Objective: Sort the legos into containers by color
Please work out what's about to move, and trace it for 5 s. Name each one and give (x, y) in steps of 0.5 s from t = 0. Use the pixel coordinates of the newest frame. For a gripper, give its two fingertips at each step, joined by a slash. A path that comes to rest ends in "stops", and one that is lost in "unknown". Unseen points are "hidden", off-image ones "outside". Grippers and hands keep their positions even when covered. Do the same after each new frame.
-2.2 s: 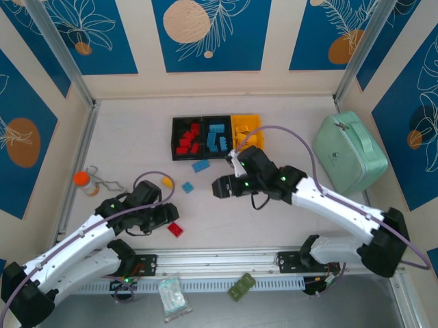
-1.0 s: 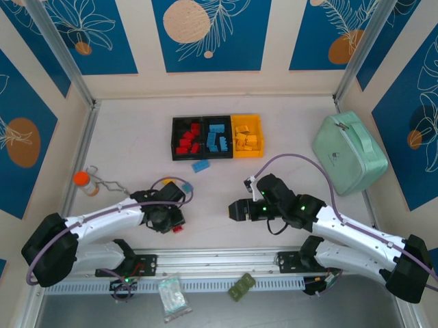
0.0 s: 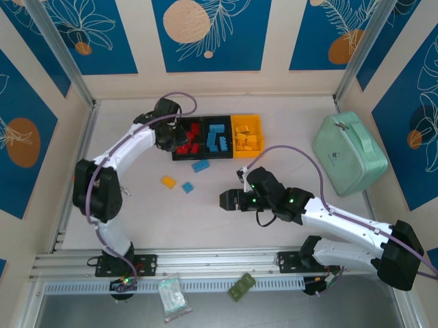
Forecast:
red lego brick: (183, 143) (182, 139) (181, 135) (181, 132) (181, 132) (181, 132) (181, 132) (181, 132) hidden hidden hidden
robot's left gripper: (178, 145)/(184, 143) (181, 130)/(187, 128) (178, 128)/(189, 126) (174, 135)/(186, 132) (160, 174)/(174, 170) (160, 183)/(176, 177) (160, 186)/(175, 179) (162, 187)/(168, 184) (174, 177)/(180, 175) (204, 157)/(211, 156) (229, 146)/(236, 146)
robot's right gripper: (221, 200)/(234, 199) (223, 198)/(237, 198) (226, 196)/(239, 197) (227, 197)/(241, 197) (229, 201)/(243, 200) (227, 204)/(241, 203) (227, 204)/(241, 203) (230, 205)/(244, 203) (232, 202)/(246, 201) (256, 196)/(270, 199) (267, 201)/(281, 207)

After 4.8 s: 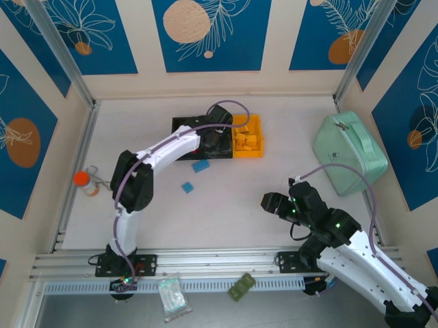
robot's left gripper: (221, 150)/(227, 150) (238, 138)/(244, 138) (243, 131)/(251, 132) (243, 126)/(255, 127) (229, 134)/(242, 136) (186, 173)/(204, 173) (174, 185)/(195, 179) (178, 188)/(191, 184) (186, 180)/(193, 178) (206, 154)/(212, 153) (211, 135)/(218, 134)
robot's right gripper: (265, 199)/(279, 204) (268, 202)/(282, 208) (269, 202)/(283, 208) (269, 202)/(283, 209) (264, 202)/(278, 207) (241, 203)/(256, 202) (223, 202)/(239, 196) (228, 199)/(244, 194) (231, 199)/(246, 194) (237, 202)/(253, 199) (245, 203)/(260, 200)

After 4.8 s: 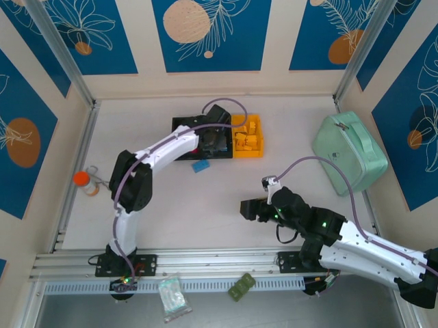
robot's left gripper: (211, 144)/(218, 143) (212, 132)/(219, 131) (213, 128)/(225, 127) (205, 133)/(219, 132) (167, 178)/(183, 176) (142, 207)/(159, 201) (142, 211)/(158, 205) (142, 213)/(158, 207) (144, 214)/(160, 208) stops
robot's right gripper: (242, 202)/(257, 200) (245, 203)/(261, 201) (247, 203)/(263, 201) (242, 203)/(261, 200) (214, 188)/(238, 186) (188, 173)/(212, 175) (190, 167)/(212, 173) (195, 165)/(213, 172) (213, 173)/(223, 176) (211, 172)/(222, 173) (214, 179)/(218, 178)

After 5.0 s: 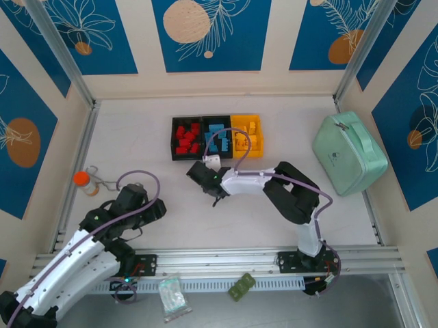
robot's left gripper: (146, 214)/(161, 208) (150, 212)/(165, 205) (153, 211)/(169, 204) (153, 211)/(169, 204) (165, 205)/(180, 199) (177, 200)/(191, 195) (171, 200)/(186, 195) (167, 201)/(186, 195) (146, 168)/(172, 164) (120, 165)/(145, 163) (124, 158)/(148, 157)
robot's right gripper: (214, 179)/(218, 178) (211, 178)/(228, 175) (211, 168)/(227, 164) (210, 168)/(217, 166) (217, 174)/(224, 172) (222, 146)/(228, 145) (214, 140)/(222, 140) (215, 137)/(233, 135) (251, 147)/(276, 148) (284, 161)/(310, 163) (283, 158)/(305, 160)

